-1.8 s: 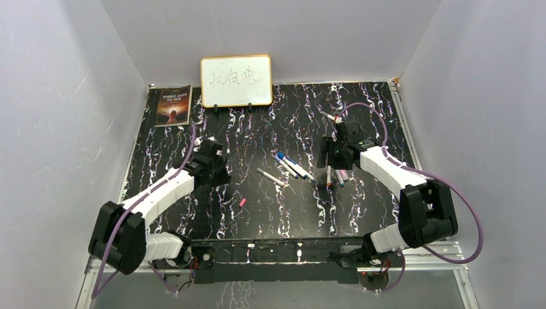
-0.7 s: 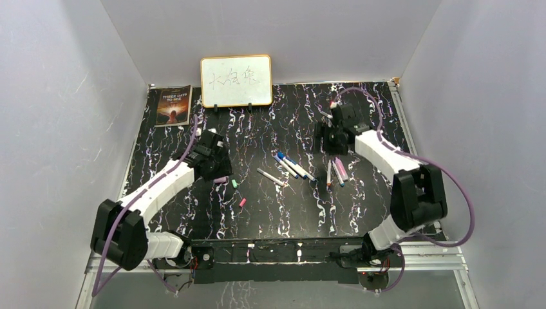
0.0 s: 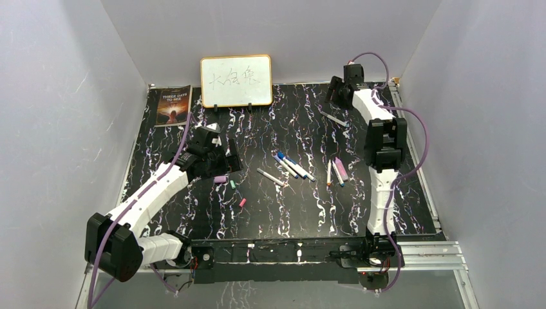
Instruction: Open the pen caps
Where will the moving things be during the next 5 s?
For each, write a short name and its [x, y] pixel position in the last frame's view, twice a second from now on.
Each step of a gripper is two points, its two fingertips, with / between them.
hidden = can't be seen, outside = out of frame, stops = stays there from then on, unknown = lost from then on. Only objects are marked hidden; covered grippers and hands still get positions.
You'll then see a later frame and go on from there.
white pen with teal end: [334, 119] [330, 122] [326, 125] [320, 132] [305, 145] [271, 167] [260, 180] [259, 179] [259, 182] [260, 185] [267, 194]
small gray pen cap: [324, 114] hidden hidden hidden hidden [263, 155] [253, 168] [253, 168] hidden hidden hidden
robot's left gripper: [219, 173]/[242, 167] [220, 173]/[243, 168] [219, 174]/[242, 168] [219, 175]/[242, 169] [235, 172]/[254, 165] [247, 167]/[260, 157] [252, 168]/[262, 159] [254, 165]/[257, 162] [255, 164]/[256, 162] [255, 165]/[256, 164] [261, 173]/[262, 172]
robot's right gripper: [327, 101]/[341, 106] [325, 108]/[338, 113] [319, 122]/[329, 124] [324, 128]/[325, 128] [308, 136]/[310, 136] [268, 168]/[270, 168] [256, 175]/[257, 175] [255, 172]/[257, 172] [253, 173]/[258, 173] [252, 177]/[253, 176] [260, 188]/[262, 187]

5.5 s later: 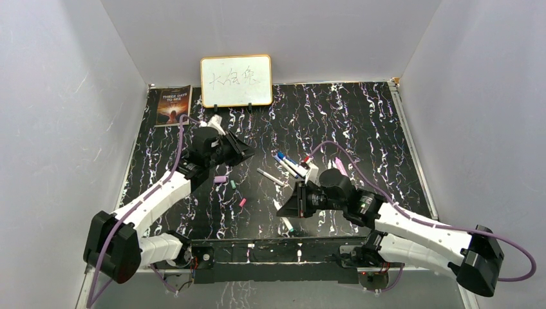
white pen with teal end: [283, 216] [293, 191] [326, 174] stops
robot's left gripper: [255, 152]/[256, 150] [247, 152]/[249, 151] [243, 159]/[244, 158] [241, 161]/[243, 160] [239, 166]/[241, 165] [229, 181]/[231, 180] [223, 191]/[228, 189] [217, 186]/[238, 179] [218, 182]/[240, 173] stops
robot's right gripper: [278, 213]/[279, 212] [292, 186]/[295, 185] [326, 173]/[329, 173] [324, 172]/[327, 172] [324, 171]/[332, 171] [318, 165]/[330, 165] [308, 168]/[321, 168] [304, 171]/[316, 170] [292, 166]/[298, 164] stops

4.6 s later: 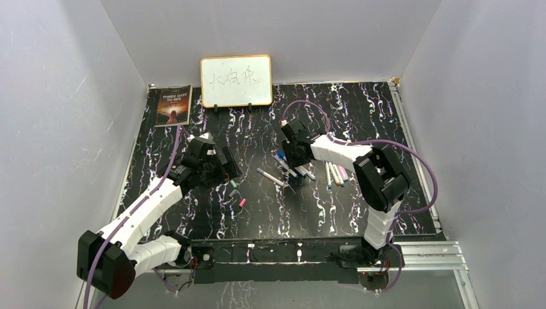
thick white marker with blue cap: [292, 165] [291, 164] [289, 164] [284, 163] [276, 159] [260, 176] [243, 201] stops
white pen with gray end: [271, 178] [271, 178] [271, 178] [271, 178] [271, 178] [268, 181] [263, 188] stops
gray pen cap: [260, 171] [260, 171] [260, 171] [260, 171] [260, 171] [257, 174] [252, 181] [249, 184] [249, 183] stops
robot's left gripper: [219, 183]/[241, 174] [219, 183]/[241, 174] [221, 182]/[243, 173] [222, 182]/[244, 173] [228, 177]/[248, 167] [246, 174]/[260, 161] [241, 175]/[257, 163] [228, 180]/[245, 168] [223, 182]/[241, 170] [223, 182]/[240, 170] [228, 178]/[244, 166]
robot's right gripper: [291, 166]/[297, 164] [291, 165]/[296, 164] [290, 167]/[295, 165] [288, 168]/[291, 166] [283, 161]/[286, 160] [270, 176]/[271, 176] [266, 186]/[272, 185] [267, 188]/[275, 184] [264, 192]/[272, 186] [264, 193]/[266, 191] [265, 187]/[266, 186]

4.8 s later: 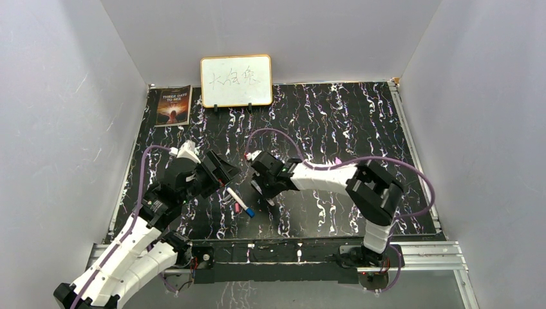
white pen with gray end: [264, 193] [258, 187] [254, 186] [254, 187] [254, 188] [264, 197] [287, 205] [303, 189] [325, 172] stops
robot's left gripper: [223, 181]/[240, 169] [238, 178]/[252, 165] [244, 171]/[253, 162] [250, 169]/[251, 168] [250, 170]/[251, 169] [255, 172]/[256, 171] [251, 153]/[252, 152] [239, 153]/[240, 152] [235, 166]/[236, 165] [231, 171]/[233, 170] [226, 171]/[228, 170]
robot's right gripper: [265, 195]/[267, 194] [258, 183]/[259, 182] [253, 187]/[255, 186] [253, 187]/[255, 187] [246, 185]/[254, 182] [253, 190]/[255, 189] [282, 215]/[284, 214] [304, 181]/[306, 181] [329, 174]/[332, 173] [329, 172]/[336, 172] [320, 166]/[332, 166]

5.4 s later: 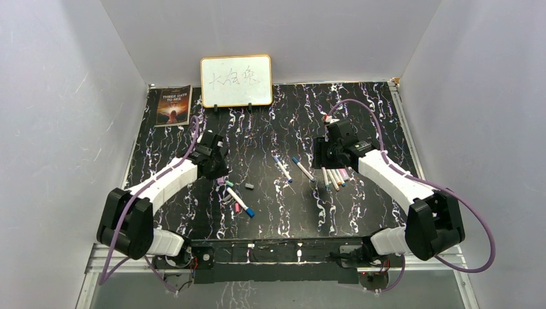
gray pen cap: [249, 186] [277, 193] [298, 196] [315, 195] hidden hidden hidden hidden hidden hidden hidden
white pen with blue tip: [304, 169] [304, 169] [304, 169] [304, 169] [298, 165] [289, 167] [274, 179] [273, 183] [273, 186] [273, 189] [276, 193]
small blue pen cap: [295, 160] [295, 160] [295, 160] [295, 160] [292, 156] [284, 157] [269, 168] hidden hidden hidden hidden
robot's left gripper: [220, 175]/[224, 173] [214, 176]/[230, 170] [214, 172]/[237, 163] [218, 171]/[239, 162] [223, 172]/[244, 162] [236, 167]/[253, 156] [259, 178]/[274, 166] [262, 176]/[273, 167] [270, 172]/[271, 171] stops
robot's right gripper: [313, 165]/[326, 165] [309, 170]/[323, 169] [300, 170]/[312, 168] [303, 171]/[313, 170] [303, 171]/[306, 171] [288, 160]/[290, 160] [275, 183]/[277, 182] [272, 184]/[274, 184] [273, 188]/[275, 188] [267, 189]/[274, 188] [270, 193]/[272, 192]

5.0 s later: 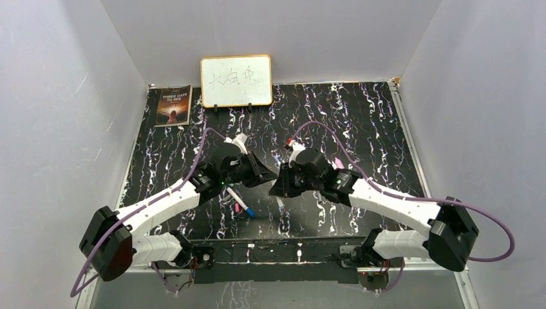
white pen with blue tip: [276, 194] [290, 199] [307, 187] [323, 176] [324, 175] [323, 176] [323, 176] [323, 176] [323, 176] [323, 176] hidden
small blue pen cap: hidden hidden hidden hidden hidden hidden hidden [234, 171] [234, 171] [227, 187] [226, 190]
white pen with periwinkle cap: [283, 169] [283, 169] [283, 169] [283, 169] [283, 169] [283, 169] [283, 169] [283, 169] [283, 169] [282, 175] [268, 183]
robot's left gripper: [273, 175]/[274, 174] [243, 143]/[243, 142] [235, 157]/[236, 157] [234, 167]/[235, 167] [234, 168]/[235, 168] [232, 170]/[233, 170] [227, 173]/[234, 169] [221, 171]/[235, 164] [226, 166]/[245, 155] [237, 168]/[252, 155] [242, 168]/[254, 155]
robot's right gripper: [271, 193]/[273, 192] [280, 217]/[283, 216] [309, 174]/[312, 173] [334, 171]/[337, 170] [331, 169]/[336, 168] [318, 167]/[329, 165] [297, 168]/[308, 165] [284, 166]/[296, 162] [278, 173]/[289, 169] [282, 175]/[284, 175] [267, 185]/[268, 185]

